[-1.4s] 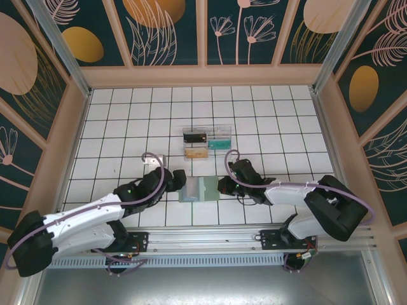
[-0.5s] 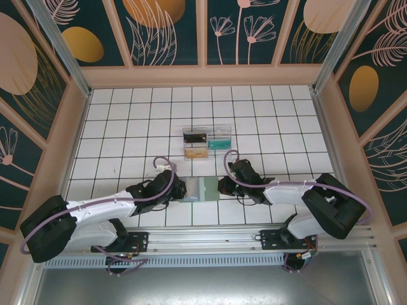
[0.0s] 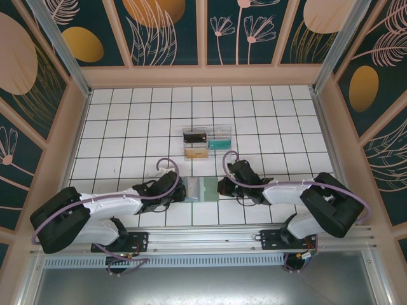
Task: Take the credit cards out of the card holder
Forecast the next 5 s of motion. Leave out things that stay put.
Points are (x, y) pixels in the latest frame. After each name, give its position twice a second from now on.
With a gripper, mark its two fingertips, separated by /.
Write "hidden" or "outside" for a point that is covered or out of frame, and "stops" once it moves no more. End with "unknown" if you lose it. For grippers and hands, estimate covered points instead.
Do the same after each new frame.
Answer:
robot's left gripper: (180, 191)/(183, 190) (180, 190)/(191, 189) (182, 189)/(193, 188) (184, 189)/(194, 189) (186, 190)/(200, 189) (182, 188)/(195, 187) (182, 190)/(195, 189) (185, 189)/(201, 188) stops

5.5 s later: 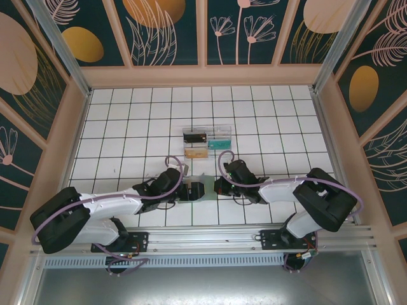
robot's left gripper: (187, 189)/(203, 189) (187, 189)/(203, 189) (191, 187)/(206, 187) (191, 186)/(206, 186) (188, 187)/(203, 187) (172, 183)/(185, 179) (164, 186)/(177, 182) (161, 185)/(174, 180) (161, 187)/(175, 182) (166, 188)/(177, 185) (181, 188)/(183, 188)
robot's right gripper: (215, 187)/(215, 187) (214, 186)/(214, 186) (214, 186)/(214, 186) (212, 181)/(214, 181) (202, 186)/(204, 187) (188, 181)/(195, 181) (187, 185)/(196, 184) (188, 187)/(196, 185) (198, 184)/(207, 181) (209, 180)/(218, 179) (200, 182)/(202, 182)

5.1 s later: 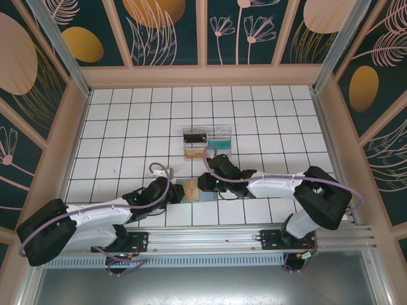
gold credit card: (191, 189) (191, 189) (191, 189) (192, 189) (203, 185) (209, 170) (206, 156) hidden hidden hidden hidden
robot's left gripper: (181, 189)/(183, 189) (180, 191)/(182, 191) (180, 192)/(182, 191) (181, 191)/(181, 191) (180, 191)/(180, 191) (176, 187)/(182, 186) (164, 179)/(181, 175) (154, 178)/(170, 174) (149, 180)/(166, 176) stops
robot's right gripper: (199, 183)/(201, 183) (198, 189)/(201, 190) (197, 190)/(200, 190) (200, 190)/(200, 190) (211, 189)/(211, 189) (218, 178)/(218, 178) (214, 156)/(214, 156) (202, 152)/(202, 152) stops

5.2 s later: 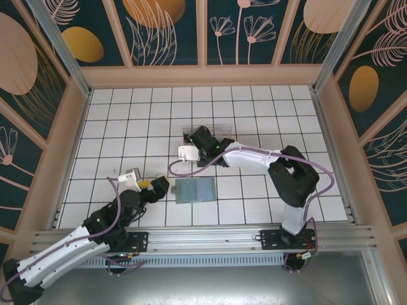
robot's left gripper: (149, 181)/(165, 177) (149, 181)/(165, 177) (154, 183)/(171, 180) (169, 187)/(182, 185) (179, 192)/(186, 190) (180, 194)/(187, 193) (182, 194)/(190, 193) (182, 194)/(192, 192) (179, 193)/(189, 192) (182, 193)/(192, 191) (182, 191)/(200, 189)
robot's right gripper: (199, 153)/(199, 151) (198, 151)/(198, 145) (197, 144)/(201, 139) (209, 173)/(214, 171) (210, 188)/(214, 187) stops

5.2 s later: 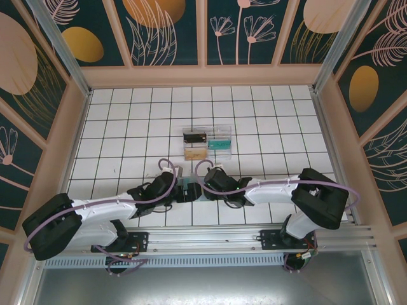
robot's left gripper: (183, 191)/(200, 189) (183, 191)/(201, 190) (184, 192)/(201, 190) (185, 192)/(202, 190) (184, 188)/(201, 187) (176, 188)/(185, 186) (176, 189)/(179, 189) stops
robot's right gripper: (208, 188)/(214, 186) (211, 183)/(219, 182) (214, 182)/(223, 181) (214, 182)/(223, 181) (214, 182)/(223, 181) (210, 178)/(216, 178) (192, 181)/(196, 181) (195, 183)/(199, 184) (197, 186)/(200, 186) stops

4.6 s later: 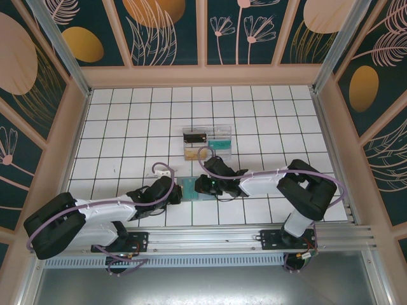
teal credit card: (190, 189) (191, 189) (192, 188) (195, 187) (196, 188) (196, 188) (200, 187) (207, 185) (214, 175) (214, 149) hidden
robot's left gripper: (179, 191)/(180, 191) (180, 191)/(180, 191) (180, 191)/(181, 191) (181, 190)/(181, 190) (181, 190)/(181, 190) (181, 190)/(181, 190) (181, 190)/(182, 190) (181, 190)/(182, 190) (178, 188)/(180, 188) (160, 180)/(177, 178) (153, 182)/(169, 180)
robot's right gripper: (196, 187)/(199, 187) (197, 187)/(199, 188) (199, 187)/(200, 187) (201, 186)/(204, 187) (199, 186)/(203, 187) (198, 186)/(200, 186) (204, 185)/(205, 186) (211, 185)/(211, 185) (218, 177)/(218, 177) (219, 150)/(220, 150) (217, 148)/(217, 148)

